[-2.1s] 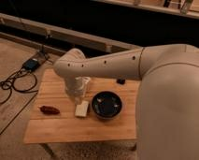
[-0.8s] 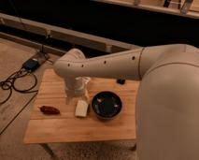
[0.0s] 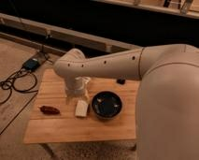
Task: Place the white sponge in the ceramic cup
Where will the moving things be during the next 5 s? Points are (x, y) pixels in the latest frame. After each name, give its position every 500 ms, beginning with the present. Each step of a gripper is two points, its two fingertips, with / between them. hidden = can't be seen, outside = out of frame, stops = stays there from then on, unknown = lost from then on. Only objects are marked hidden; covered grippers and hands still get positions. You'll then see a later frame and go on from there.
white sponge: (82, 109) (82, 109) (82, 109) (82, 109) (82, 109) (82, 109) (82, 109) (81, 109) (81, 106) (80, 97) (78, 85)
robot's right gripper: (69, 105)/(89, 103) (68, 105)/(87, 103) (68, 110)/(86, 108) (70, 113)/(87, 112) (73, 111)/(89, 112) (73, 109)/(89, 109) (73, 108)/(89, 107) (76, 108)/(87, 108) (81, 106)/(82, 106) (81, 97)/(82, 97) (78, 85)/(79, 84)

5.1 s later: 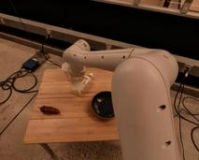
white sponge: (77, 83) (73, 75) (72, 72) (72, 72) (71, 70) (70, 67) (69, 64) (68, 62) (66, 62) stops
robot's right gripper: (77, 82)/(78, 82) (73, 72)/(74, 72) (72, 71)/(73, 71) (72, 71)/(73, 70) (71, 69)/(73, 68) (71, 65)/(72, 64) (69, 61)/(70, 61) (68, 59)/(69, 59) (63, 60)/(67, 59) (58, 62)/(71, 58) (58, 64)/(74, 59)

